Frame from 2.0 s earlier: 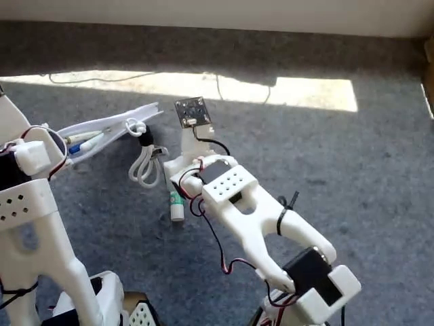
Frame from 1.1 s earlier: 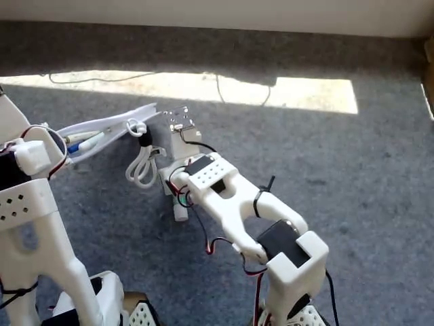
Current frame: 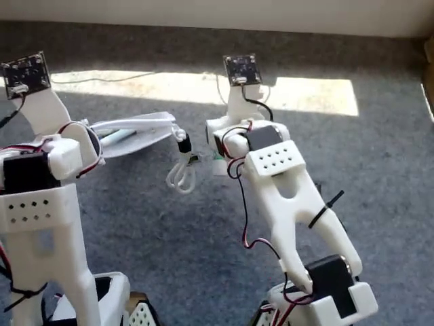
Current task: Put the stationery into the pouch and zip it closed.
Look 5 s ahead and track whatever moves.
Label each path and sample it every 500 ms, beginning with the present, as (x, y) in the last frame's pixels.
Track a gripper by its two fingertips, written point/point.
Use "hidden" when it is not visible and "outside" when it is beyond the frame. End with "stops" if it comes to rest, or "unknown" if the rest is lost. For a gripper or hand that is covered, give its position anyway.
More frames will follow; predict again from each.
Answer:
green and white glue stick: (221, 153) (204, 143) (186, 133) (169, 122) (163, 105) (151, 104) (145, 106) (148, 119) (142, 135) (140, 139) (140, 139)
translucent zipper pouch: (126, 134) (133, 133) (140, 131) (146, 129) stops
coiled white cable with black strap: (182, 162) (186, 164) (190, 166) (194, 168) (193, 168) (193, 166) stops
left gripper: (85, 134)/(91, 138) (90, 131)/(97, 134) (96, 128)/(103, 131) (102, 124)/(108, 127) stops
right gripper: (214, 141)/(229, 137) (196, 127)/(213, 120) (177, 113)/(197, 104) (159, 98)/(181, 87) (157, 89)/(180, 75) (145, 89)/(166, 77) (136, 92)/(157, 78) (133, 101)/(157, 82) (136, 111)/(162, 88) (163, 129)/(189, 108) (182, 145)/(205, 130)

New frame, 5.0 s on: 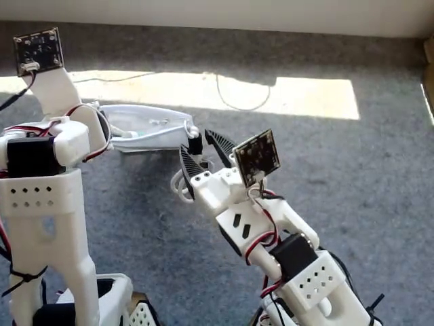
green and white glue stick: (140, 139) (140, 139) (140, 139) (144, 138) (156, 137) (193, 148) (218, 156) stops
translucent zipper pouch: (145, 128) (145, 128) (145, 128) (150, 129) (162, 129) (201, 134) (226, 137) (232, 136) (232, 133) (237, 133) (246, 139)
coiled white cable with black strap: (190, 165) (190, 165) (189, 164) (195, 175) (204, 192) (213, 211) (219, 215) (222, 213) (225, 211) stops
left gripper: (98, 125)/(105, 128) (98, 125)/(105, 128) (98, 125)/(105, 128) (105, 121)/(126, 121) (117, 116)/(151, 116) (166, 111)/(206, 120) (203, 109)/(248, 128) (213, 105)/(265, 128) (173, 108)/(230, 124) (173, 108)/(223, 123) (186, 121)/(231, 146)
right gripper: (182, 145)/(205, 130) (182, 139)/(205, 128) (187, 134)/(202, 129) (192, 147)/(207, 141) (199, 164)/(214, 158) (208, 185)/(223, 179) (216, 191)/(230, 185) (220, 188)/(235, 183) (223, 186)/(238, 181) stops

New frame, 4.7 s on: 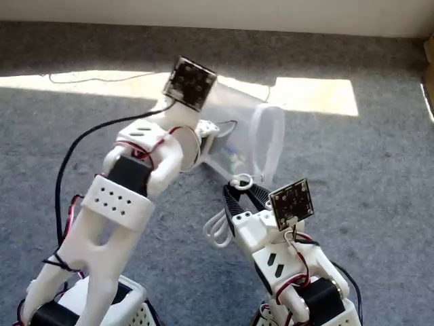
green and white glue stick: (224, 158) (220, 156) (219, 155) (218, 154) (218, 155) (218, 156) (219, 156) (220, 155) (218, 155) (216, 153) (216, 152)
translucent zipper pouch: (241, 133) (249, 143) (253, 148) (253, 149) (253, 150) (253, 151) (253, 150) (250, 146) (248, 147) stops
coiled white cable with black strap: (225, 211) (229, 212) (231, 213) (235, 217) (239, 219) (243, 220) (244, 221) (249, 218) (270, 198) (294, 178) (311, 173)
left gripper: (192, 107)/(237, 122) (182, 131)/(227, 161) (183, 159)/(220, 196) (205, 164)/(230, 203) (222, 168)/(237, 207) (229, 172)/(240, 207) (235, 174)/(235, 194) (235, 176)/(237, 184) (233, 175)/(236, 182) (228, 172)/(232, 178) (227, 170)/(231, 177)
right gripper: (224, 185)/(239, 181) (228, 186)/(243, 182) (228, 187)/(244, 183) (231, 191)/(247, 186) (233, 193)/(248, 188) (233, 194)/(249, 189) (234, 196)/(250, 190) (239, 190)/(255, 185) (265, 164)/(282, 161) (294, 143)/(311, 142) (313, 137)/(328, 137)

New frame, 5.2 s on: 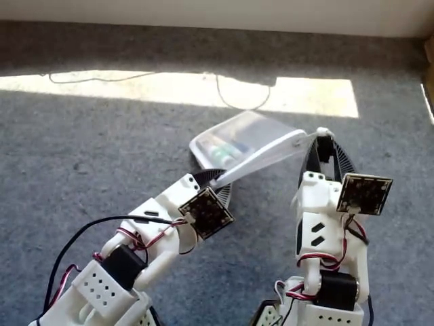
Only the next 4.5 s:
green and white glue stick: (216, 152) (214, 149) (208, 149) (208, 165) (208, 180) (207, 193) stops
translucent zipper pouch: (246, 145) (240, 141) (232, 162) (230, 173) (228, 183) (226, 192) stops
coiled white cable with black strap: (315, 174) (293, 158) (254, 215) (262, 219) (270, 222) (276, 225) stops
left gripper: (227, 170)/(231, 177) (216, 164)/(221, 169) (167, 163)/(201, 190) (138, 171)/(175, 196) (110, 179)/(149, 202) (90, 187)/(130, 207) (106, 193)/(135, 209) (117, 200)/(138, 212) (121, 206)/(138, 216) (125, 213)/(138, 219)
right gripper: (317, 138)/(332, 138) (307, 170)/(338, 169) (309, 181)/(340, 181) (304, 190)/(327, 188) (300, 198)/(314, 196) (296, 206)/(303, 204) (295, 213)/(303, 211) (296, 219)/(303, 217) (298, 224)/(306, 223) (300, 229)/(308, 228)

